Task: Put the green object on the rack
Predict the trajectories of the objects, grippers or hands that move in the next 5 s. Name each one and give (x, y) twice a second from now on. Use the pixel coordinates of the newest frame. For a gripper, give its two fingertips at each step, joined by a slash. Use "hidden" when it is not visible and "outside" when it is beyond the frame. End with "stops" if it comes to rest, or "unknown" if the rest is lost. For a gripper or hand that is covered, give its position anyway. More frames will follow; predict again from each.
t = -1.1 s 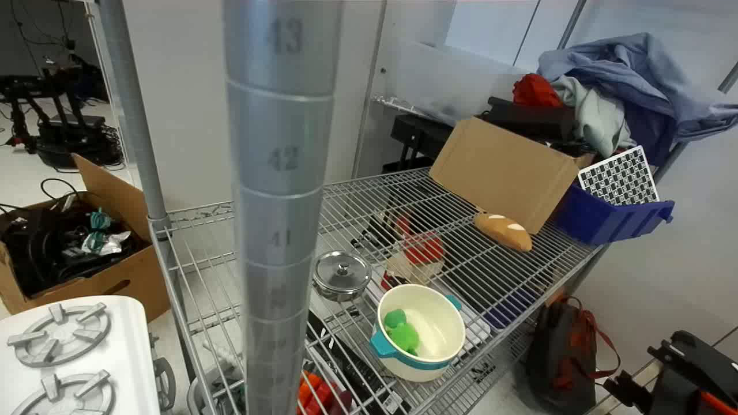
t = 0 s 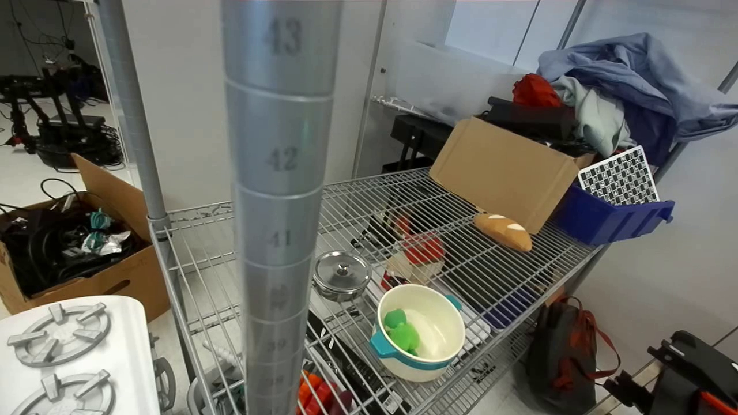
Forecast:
green toy: (401, 332) (401, 332) (401, 332) (401, 332) (401, 332) (401, 332) (401, 332) (401, 332) (400, 327) (400, 305) (438, 227)
cream pot with teal handles: (417, 333) (417, 333) (417, 333) (417, 333) (417, 333) (417, 333) (417, 333) (416, 331) (410, 322) stops
gripper: outside (683, 238)/(661, 256) (542, 259)/(495, 278) (485, 281)/(436, 304) (463, 303)/(417, 331) (454, 300)/(409, 326) (438, 315)/(410, 332) (423, 333)/(413, 340) (414, 329)/(412, 330) (409, 299)/(407, 301) (453, 228)/(451, 229)

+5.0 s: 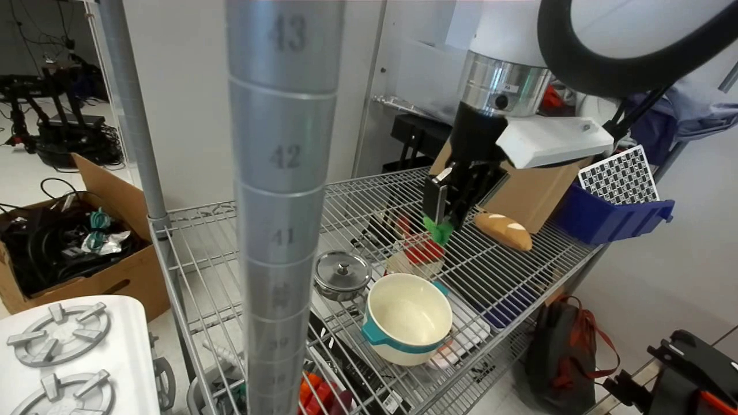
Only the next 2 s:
green toy: (438, 227) (498, 256) (504, 272) (498, 266) (496, 264)
gripper: (453, 228)/(451, 229) (520, 253)/(519, 254) (516, 276)/(509, 278) (528, 260)/(501, 270) (554, 241)/(517, 254)

